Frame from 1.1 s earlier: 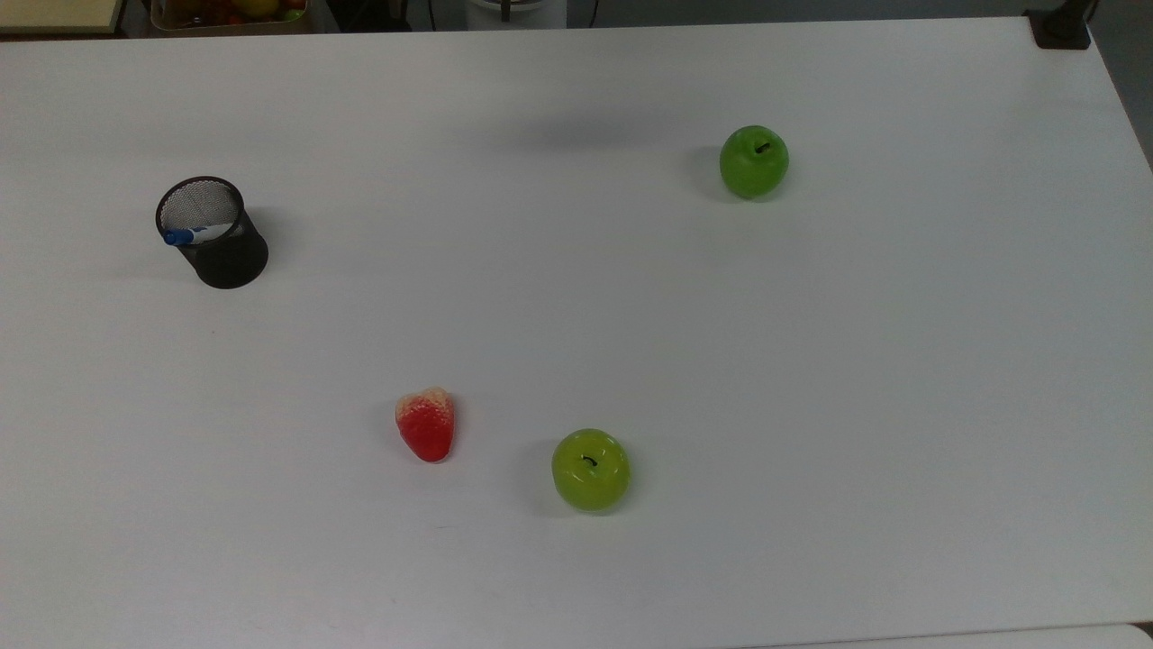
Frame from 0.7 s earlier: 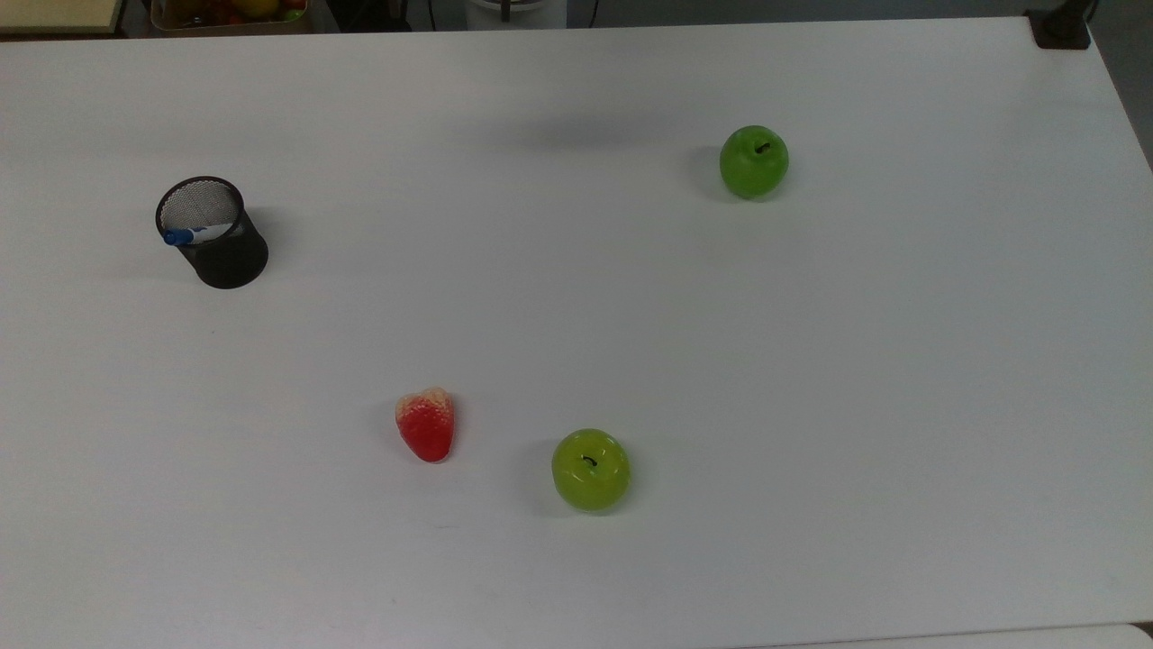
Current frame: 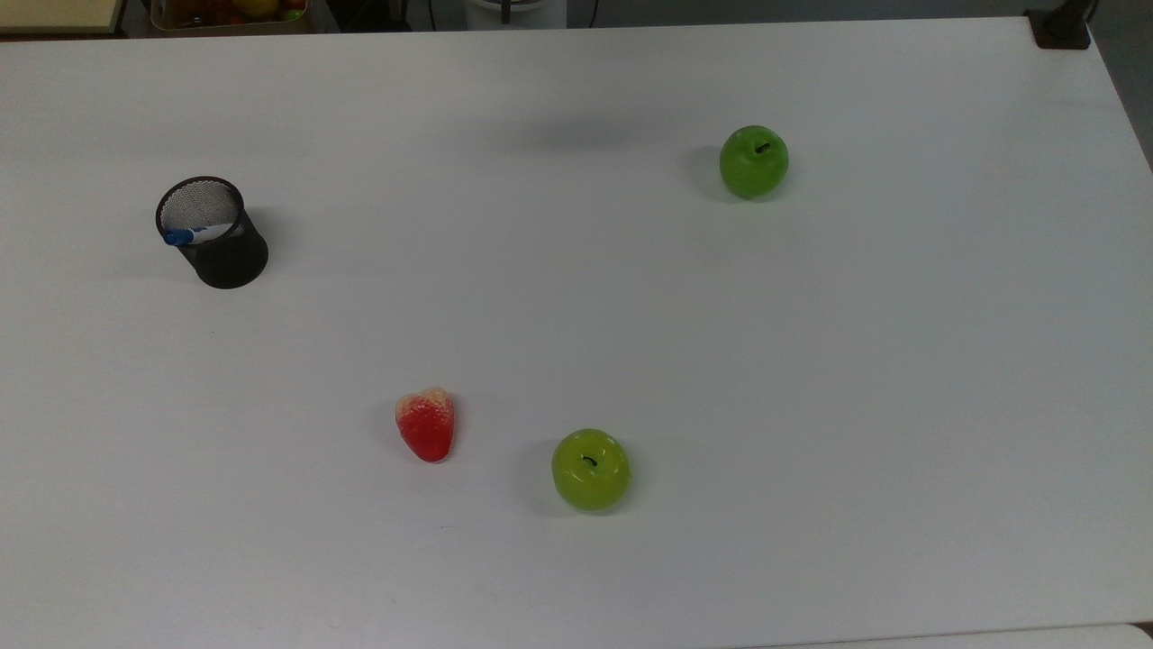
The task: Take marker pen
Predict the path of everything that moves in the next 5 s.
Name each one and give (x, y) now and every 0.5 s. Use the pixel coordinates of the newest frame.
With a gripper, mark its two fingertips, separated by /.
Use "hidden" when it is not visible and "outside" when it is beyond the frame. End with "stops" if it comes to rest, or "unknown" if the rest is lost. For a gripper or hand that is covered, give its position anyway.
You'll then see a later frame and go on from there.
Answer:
white marker with blue cap: (205, 234) (205, 234) (205, 234) (205, 234) (205, 234) (205, 234) (205, 234) (197, 231) (191, 227) (181, 217) (149, 187)
gripper: (409, 11)/(511, 15) (351, 6)/(454, 17) (200, 20)/(297, 45) (113, 64)/(205, 93) (102, 158)/(189, 187) (115, 212)/(202, 234) (128, 234)/(209, 251) (151, 245)/(195, 254) (165, 249)/(182, 252) (160, 247)/(177, 250) (120, 208)/(138, 212)

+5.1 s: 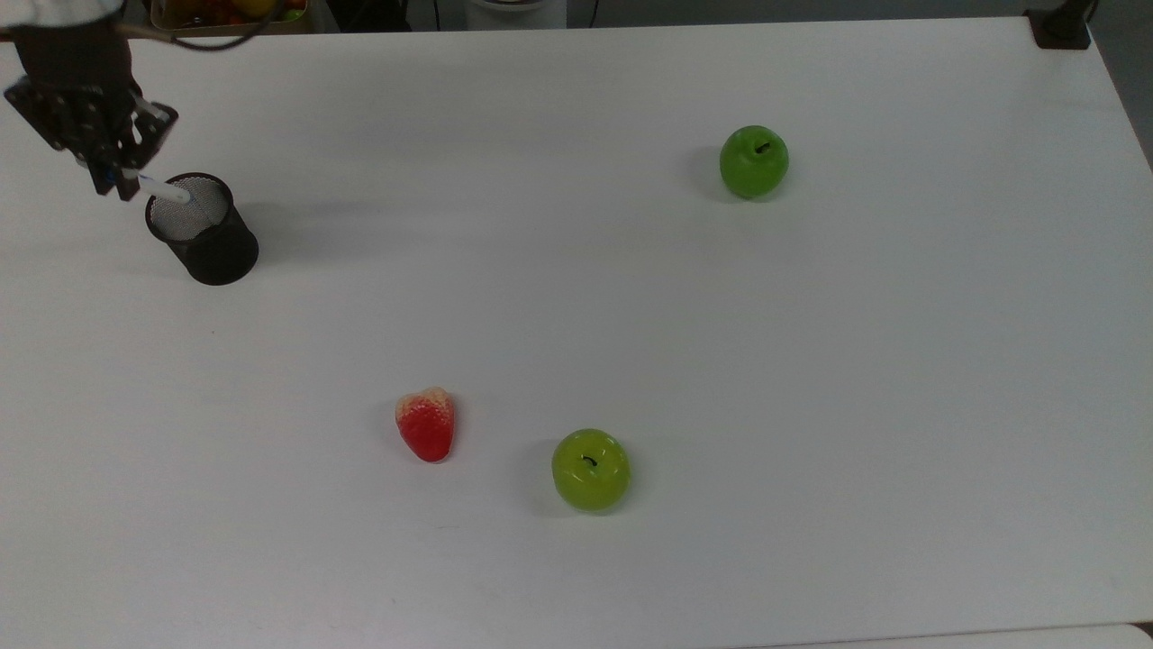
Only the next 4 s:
white marker with blue cap: (146, 184) (170, 165) (336, 175) (469, 170) (530, 171) (553, 189) (560, 208) (562, 225) (566, 224)
gripper: (112, 198)/(131, 202) (98, 154)/(119, 159) (316, 196)/(336, 198) (466, 181)/(485, 182) (537, 178)/(555, 178) (552, 200)/(568, 200) (563, 211)/(581, 210) (551, 216)/(593, 214) (528, 216)/(610, 212)

